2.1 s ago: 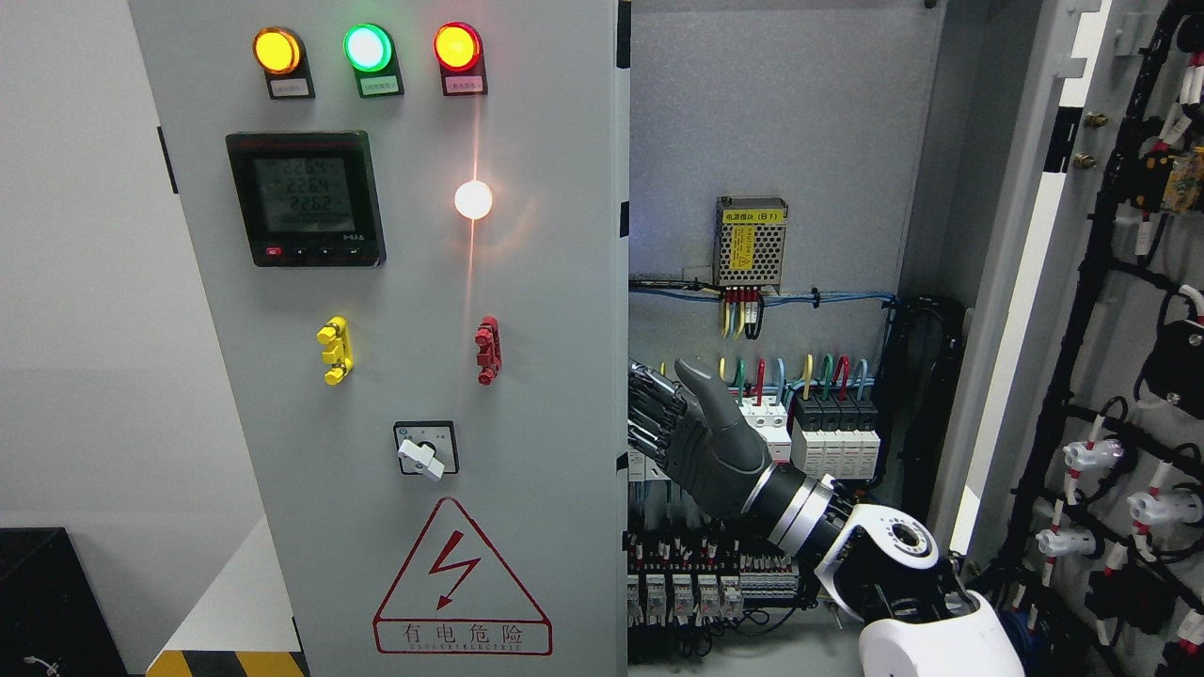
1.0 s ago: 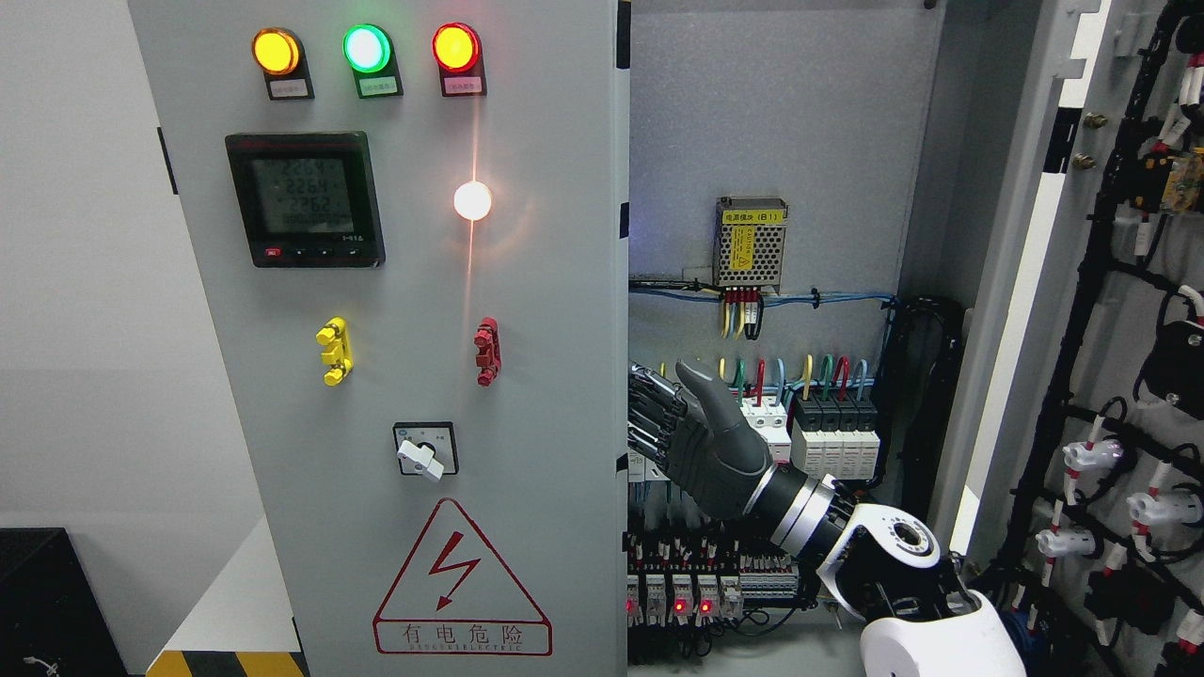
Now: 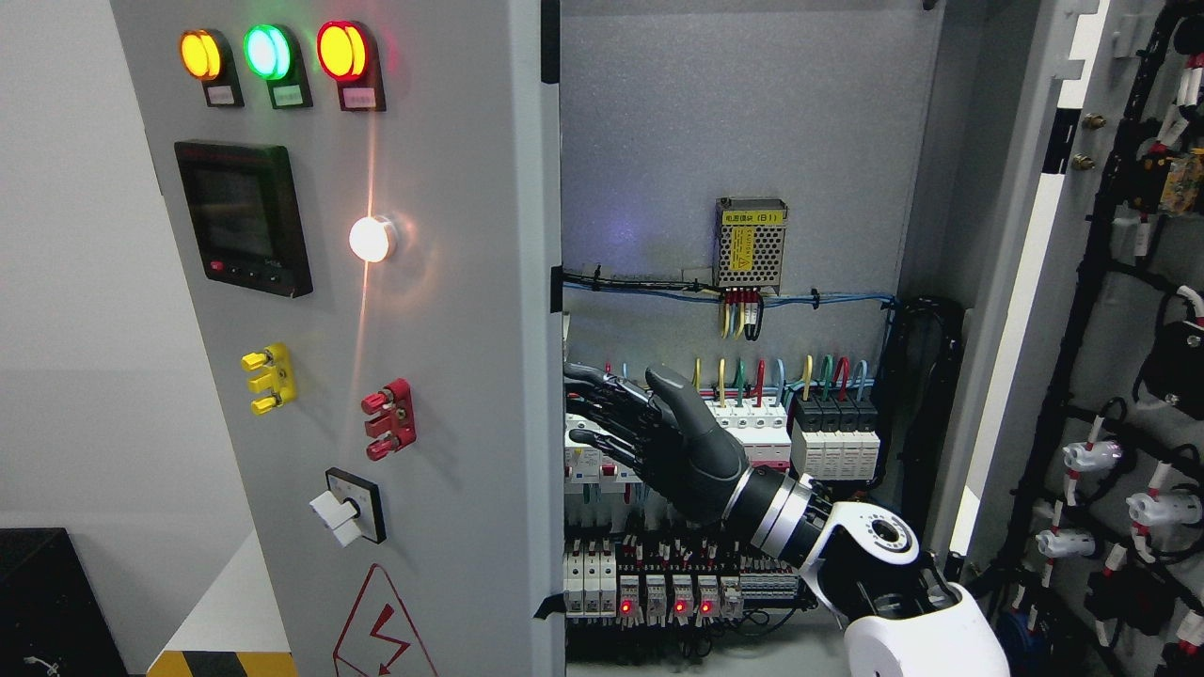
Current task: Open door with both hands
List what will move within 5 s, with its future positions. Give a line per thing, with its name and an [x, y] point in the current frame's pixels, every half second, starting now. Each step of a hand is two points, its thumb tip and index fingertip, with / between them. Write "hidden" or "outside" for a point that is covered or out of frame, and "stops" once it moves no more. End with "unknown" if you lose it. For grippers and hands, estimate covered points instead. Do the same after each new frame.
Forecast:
grey cabinet door with indicator lights and meter: [367, 331] [268, 333] [184, 335] [166, 338] stops
right robot hand: [649, 370]/[561, 369] [662, 397]/[570, 392] [668, 429]/[573, 420] [649, 485]/[551, 474] [623, 558]/[516, 549] outside outside outside outside outside outside

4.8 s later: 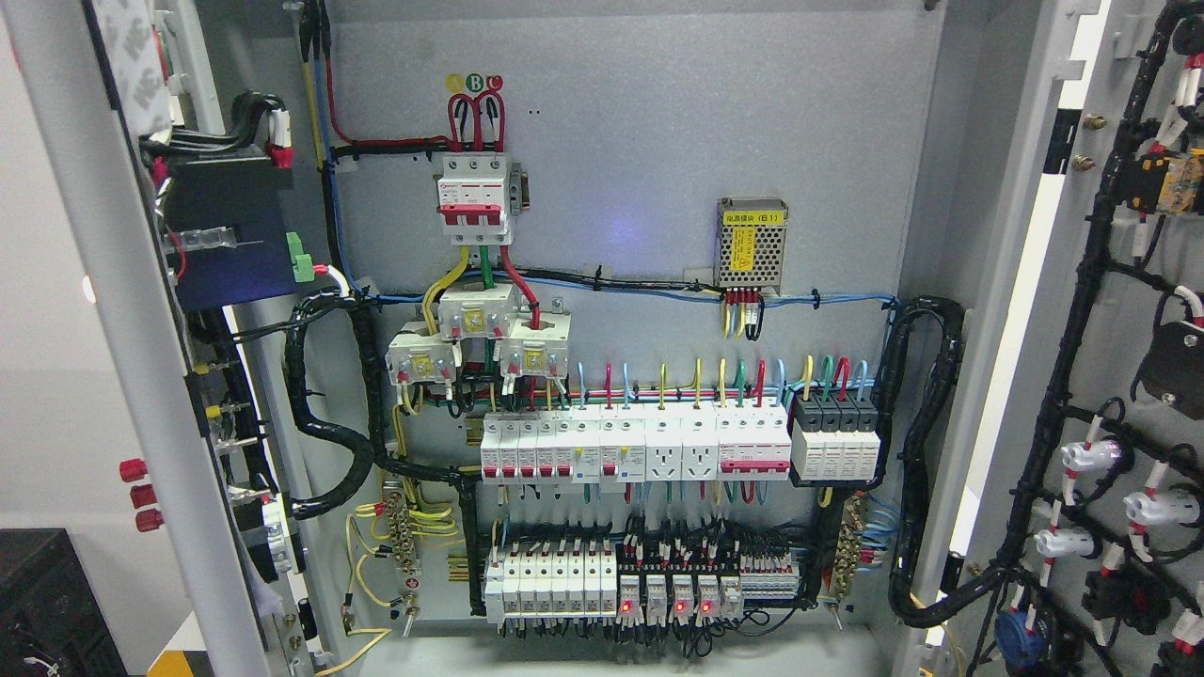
grey cabinet door with indicator lights and meter: [166, 338] [152, 341] [138, 344] [126, 348] stops
right robot hand: outside outside outside outside outside outside outside [564, 628]/[470, 617] [667, 647]/[565, 620] [735, 669]/[647, 640] [792, 675]/[712, 655]

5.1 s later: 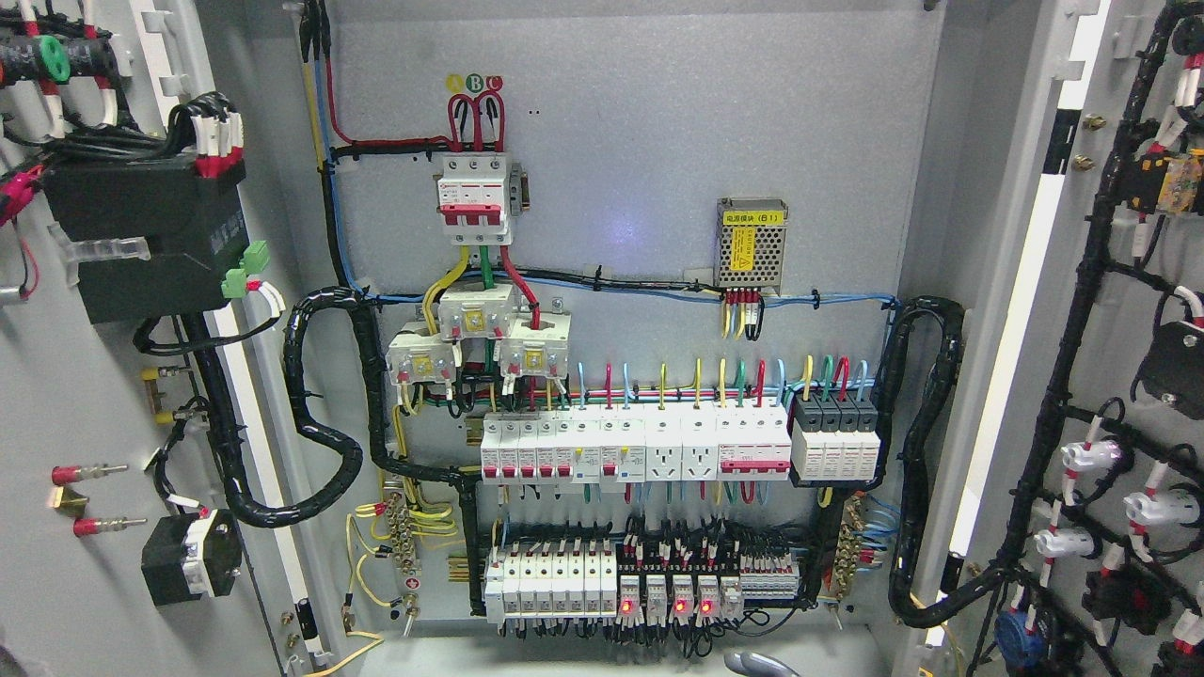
grey cabinet door with indicator lights and meter: [118, 352] [118, 352] [115, 352] [111, 352] [106, 353] [100, 354] [95, 354] [90, 355] [85, 355] stops
right robot hand: [805, 675]/[726, 658] [871, 675]/[803, 651] [938, 658]/[878, 623] [1007, 663]/[951, 622] [1069, 665]/[1015, 623] [1108, 661]/[1053, 618] [1141, 656]/[1085, 614] [1182, 656]/[1127, 615] outside outside outside
left robot hand: outside outside outside outside outside outside outside outside [124, 675]/[179, 669] [82, 675]/[134, 664] [42, 675]/[95, 671]

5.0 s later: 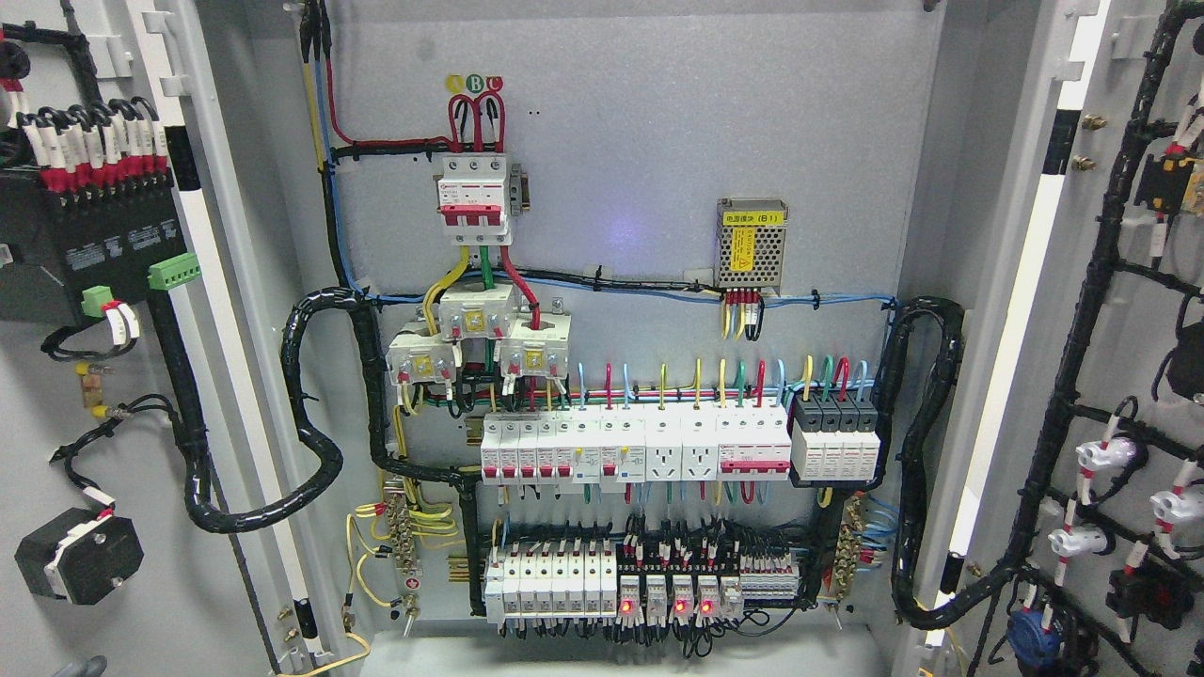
left robot hand: [41, 675]/[94, 671] [0, 675]/[51, 658] outside outside outside outside outside outside outside outside outside

